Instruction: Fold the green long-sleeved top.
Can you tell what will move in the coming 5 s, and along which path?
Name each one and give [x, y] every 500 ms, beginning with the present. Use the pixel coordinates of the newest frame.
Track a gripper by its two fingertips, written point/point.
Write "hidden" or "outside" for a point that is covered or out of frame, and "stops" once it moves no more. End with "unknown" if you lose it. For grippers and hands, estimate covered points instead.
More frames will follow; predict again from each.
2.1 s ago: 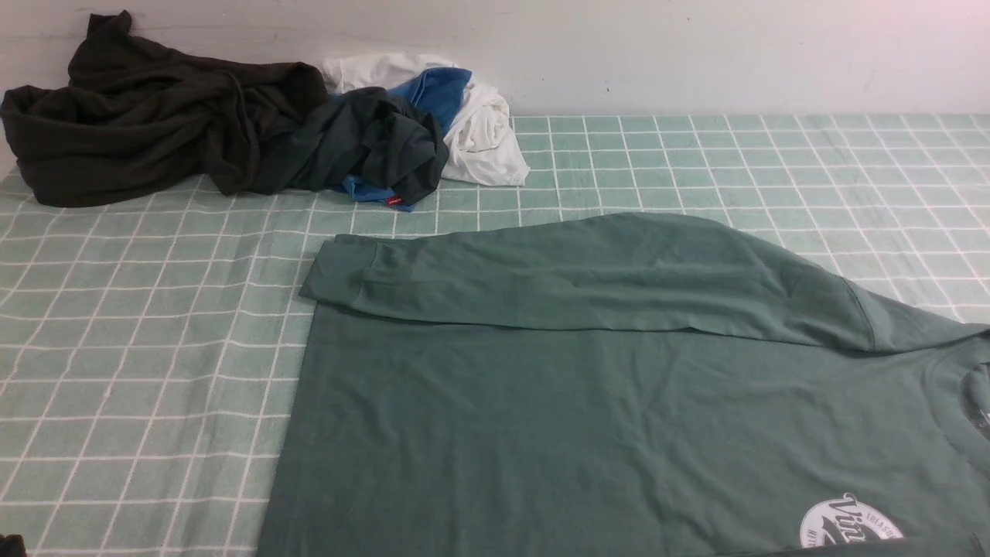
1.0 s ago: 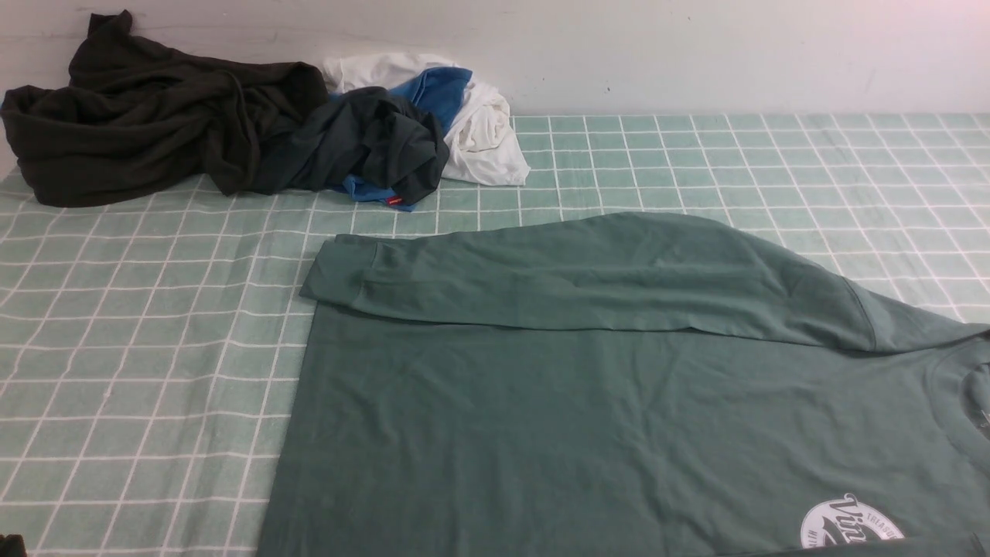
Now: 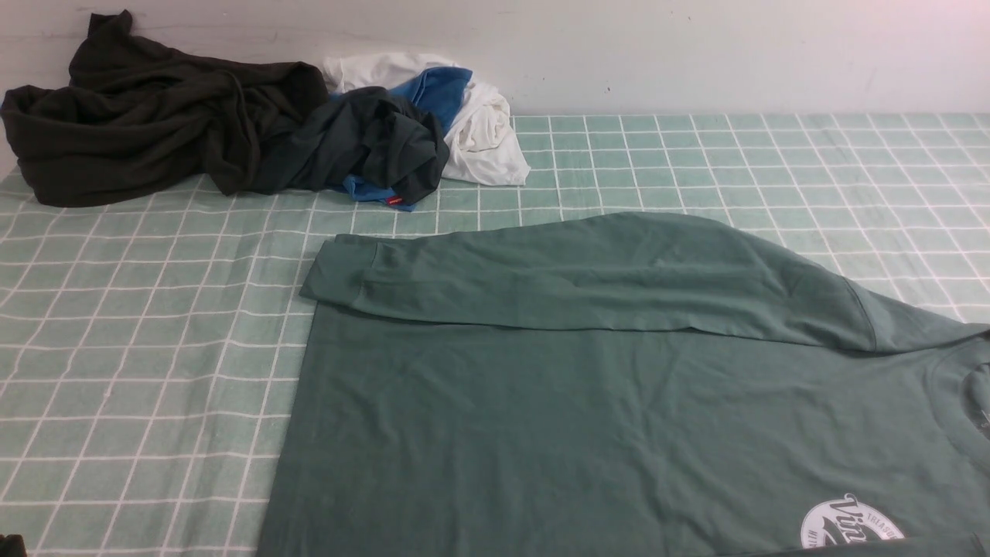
robot's left gripper: [17, 555]/[17, 555] [20, 555]/[20, 555] [69, 555]/[69, 555] [110, 525]/[110, 525] [79, 479]/[79, 479] [55, 423]/[55, 423] outside outside [342, 547]/[343, 548] [368, 389]/[369, 392] [313, 267]/[351, 284]
robot's right gripper: outside outside outside outside outside outside outside outside [896, 513]/[896, 513] [931, 494]/[931, 494] [923, 468]/[923, 468]

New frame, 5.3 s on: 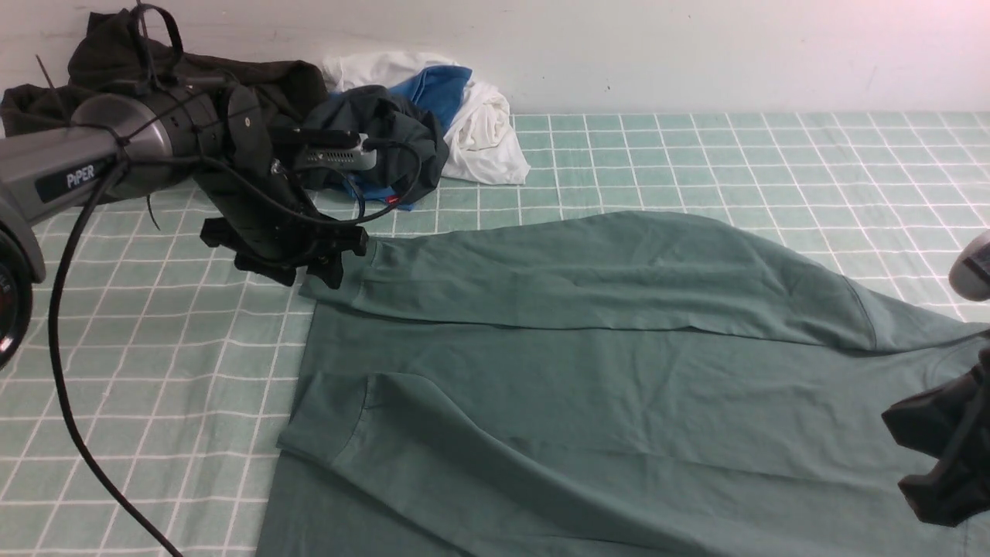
green long-sleeved top: [637, 418] [637, 418] [634, 413] [632, 423] [631, 427] [631, 427] [626, 429] [614, 435] [603, 441] stops
robot's left gripper: [304, 278]/[342, 282] [330, 276]/[336, 277] [342, 221]/[345, 221] [295, 403]/[299, 403] [276, 515]/[317, 542] outside outside outside outside outside outside
robot's right gripper: [902, 425]/[902, 425] [899, 419]/[899, 419] [898, 408]/[898, 408] [902, 412]/[902, 412] [909, 484]/[912, 481] [875, 521]/[879, 516] [876, 522]/[880, 518] [886, 537]/[889, 532] outside outside outside

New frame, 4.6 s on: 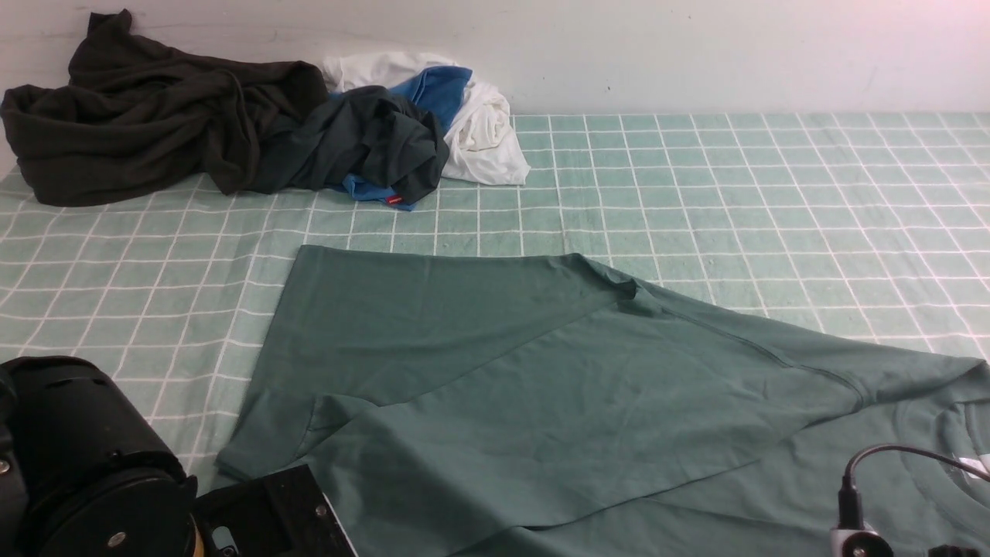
green long-sleeved top: [600, 442] [600, 442] [600, 442] [587, 365] [586, 351] [587, 352] [588, 353] [588, 353] [588, 353] [598, 349] [650, 331]
robot's left gripper: outside outside outside [226, 285]/[227, 288] [287, 232]/[295, 239] [239, 197]/[284, 221] [258, 239]/[264, 242] [295, 385]/[295, 385] [304, 417]/[304, 417] [304, 417]/[304, 417] [255, 280]/[255, 280]
robot's right gripper: outside outside outside [847, 281]/[848, 279] [757, 259]/[764, 250] [712, 268]/[748, 254] [699, 234]/[725, 228] [904, 241]/[940, 235] [971, 361]/outside [953, 399]/[988, 404] outside

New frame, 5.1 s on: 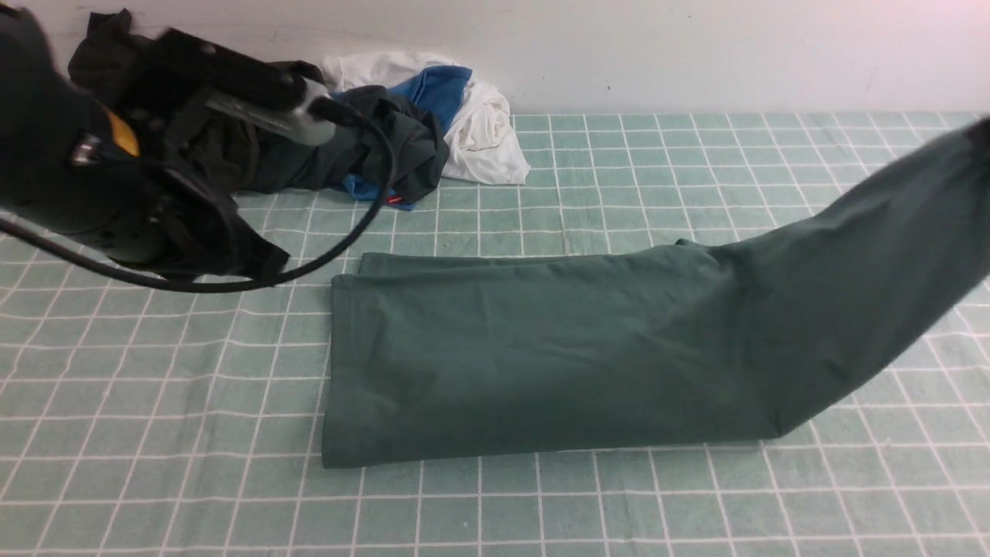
green long-sleeved top: [657, 328] [566, 345] [504, 356] stops
robot's left gripper: [234, 260]/[234, 260] [19, 284]/[19, 284] outside outside outside stops
robot's right gripper: outside [432, 249]/[437, 246] [381, 305]/[428, 273] [398, 405]/[439, 376] [477, 179]/[500, 160] [754, 256]/[754, 256] [839, 316]/[839, 316] [914, 302]/[914, 302] outside outside outside

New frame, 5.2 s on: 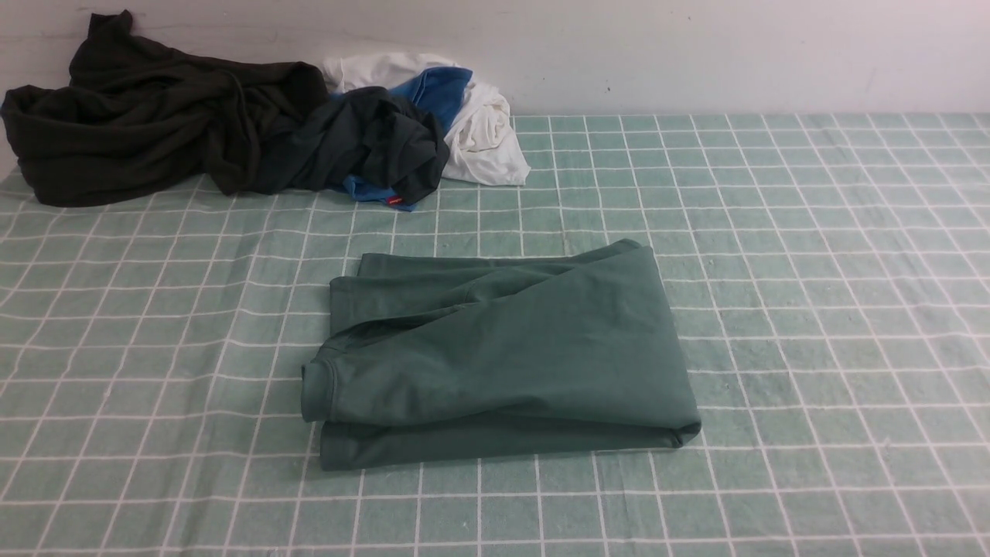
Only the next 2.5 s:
robot's left gripper: outside outside [39, 553]/[39, 553] stops

